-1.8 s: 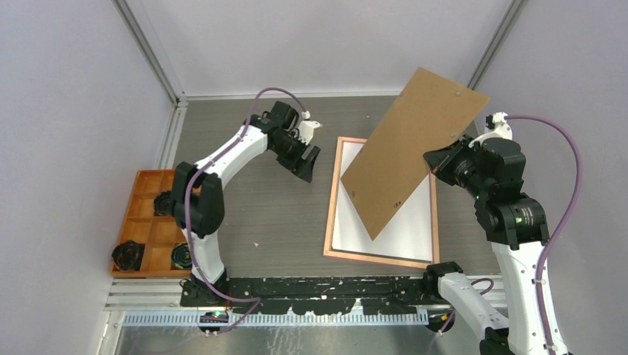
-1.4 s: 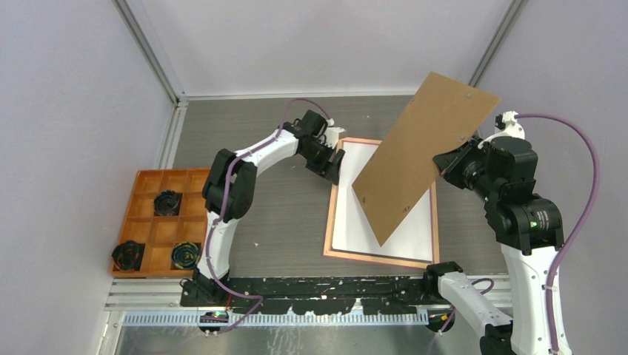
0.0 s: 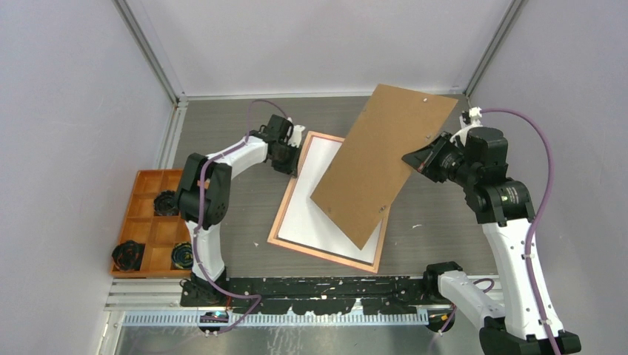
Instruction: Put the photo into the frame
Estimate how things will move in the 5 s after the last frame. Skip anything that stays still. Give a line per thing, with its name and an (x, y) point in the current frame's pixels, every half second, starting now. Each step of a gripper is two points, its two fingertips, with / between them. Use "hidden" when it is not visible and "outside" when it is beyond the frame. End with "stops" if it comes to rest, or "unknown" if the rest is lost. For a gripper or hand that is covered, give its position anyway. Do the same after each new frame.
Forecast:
brown backing board: (383, 163) (348, 168) (325, 181) (321, 190) (318, 193) (316, 195) (315, 195) (313, 196) (314, 198) (315, 201) (317, 204)
wooden picture frame: (338, 199) (322, 202) (315, 204) stops
white photo sheet: (338, 199) (323, 201) (316, 203) (316, 203) (316, 203) (316, 203) (316, 203) (316, 203) (316, 203) (316, 203) hidden
robot's left gripper: (292, 174)/(295, 175) (267, 185)/(270, 185) (257, 173)/(261, 172) (252, 170)/(255, 170) (255, 182)/(257, 182) (258, 188)/(260, 188) (259, 188)/(260, 188) (261, 188)/(262, 188) stops
robot's right gripper: (405, 157)/(405, 158) (368, 152)/(369, 152) (360, 168)/(360, 168) (355, 171)/(355, 172) (353, 174)/(353, 174) (349, 175)/(349, 175) (348, 176)/(348, 176) (345, 176)/(345, 176) (343, 177)/(345, 180) (334, 177)/(354, 187) (342, 176)/(367, 183)

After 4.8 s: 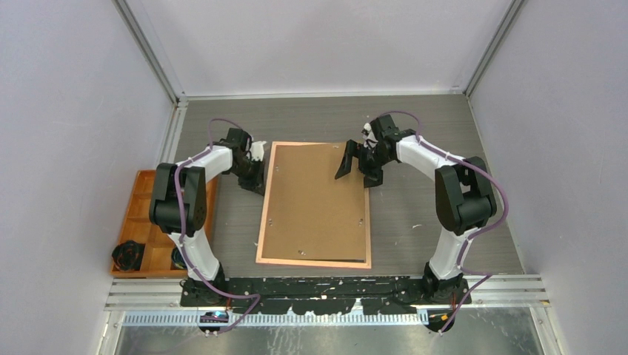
robot's right gripper: (337, 178)/(358, 187) (347, 173)/(373, 179) (333, 140)/(355, 149) (301, 195)/(322, 197) (290, 207)/(307, 209) (269, 215)/(281, 216) (267, 220)/(276, 221) (266, 220)/(274, 221) (265, 220)/(271, 220) (264, 221)/(269, 221) (267, 215)/(273, 216)

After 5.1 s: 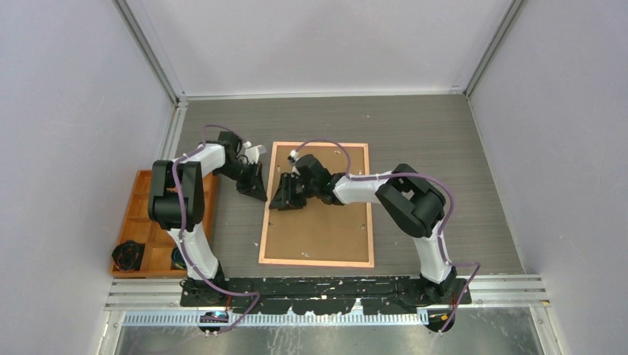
robot's right gripper: (271, 207)/(278, 208) (282, 160)/(291, 164) (280, 165)/(288, 168) (276, 165)/(284, 168) (275, 165)/(281, 167) (273, 166)/(279, 169) (281, 156)/(286, 160) (277, 159)/(283, 162) (274, 163)/(279, 165) (273, 162)/(280, 165) (316, 128)/(334, 141)

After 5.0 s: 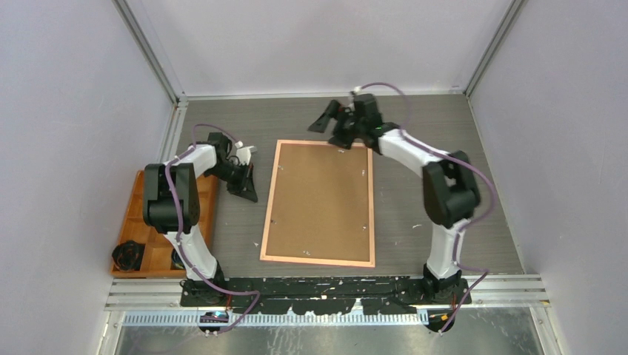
brown backing board: (321, 202) (321, 202) (319, 193) (317, 202) (316, 206) (316, 206) (319, 207) (339, 212) stops
wooden picture frame: (321, 202) (321, 202) (319, 193) (317, 202) (316, 206) (316, 206) (319, 207) (339, 212) stops
robot's left gripper: (257, 200)/(257, 200) (256, 218)/(257, 218) (272, 232)/(272, 232) (305, 246)/(309, 251) (260, 168)/(266, 171) (238, 172)/(243, 173) (246, 189)/(251, 191) (264, 222)/(268, 225) (264, 197)/(269, 198) (273, 203)/(274, 202) (272, 203)/(274, 203)
robot's right gripper: (310, 130)/(328, 142) (360, 166)/(379, 182) (341, 143)/(359, 159) (303, 139)/(322, 151) (367, 135)/(388, 150) (382, 208)/(401, 228) (372, 197)/(389, 217) (390, 172)/(406, 192) (380, 151)/(397, 170) (303, 176)/(319, 188) (276, 183)/(289, 193)

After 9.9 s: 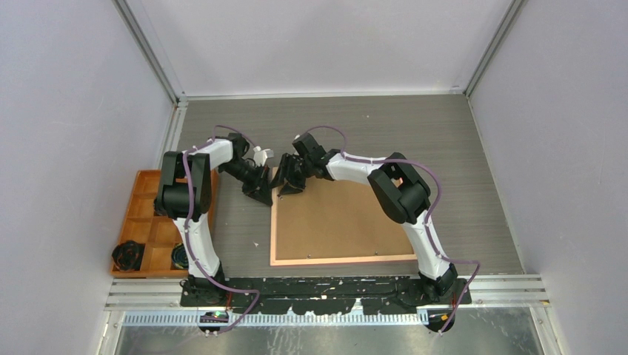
brown backing board: (341, 213) (341, 213) (341, 213) (341, 213) (341, 213) (343, 214) (348, 205) stops
wooden picture frame: (341, 213) (341, 213) (341, 213) (341, 213) (341, 213) (343, 214) (348, 205) stops
robot's left gripper: (272, 204)/(272, 204) (271, 204)/(272, 204) (269, 205)/(270, 205) (267, 205)/(268, 205) (266, 209)/(267, 209) (271, 221)/(272, 221) (281, 229)/(281, 229) (281, 218)/(282, 218) (274, 152)/(276, 153) (280, 174)/(281, 175) (274, 202)/(275, 203)
robot's right gripper: (270, 189)/(280, 194) (269, 190)/(279, 195) (269, 192)/(279, 196) (271, 170)/(286, 179) (361, 144)/(379, 163) (389, 163)/(405, 184) (354, 139)/(370, 158) (396, 124)/(411, 145) (413, 177)/(431, 201) (407, 216)/(422, 242) (400, 177)/(411, 201)

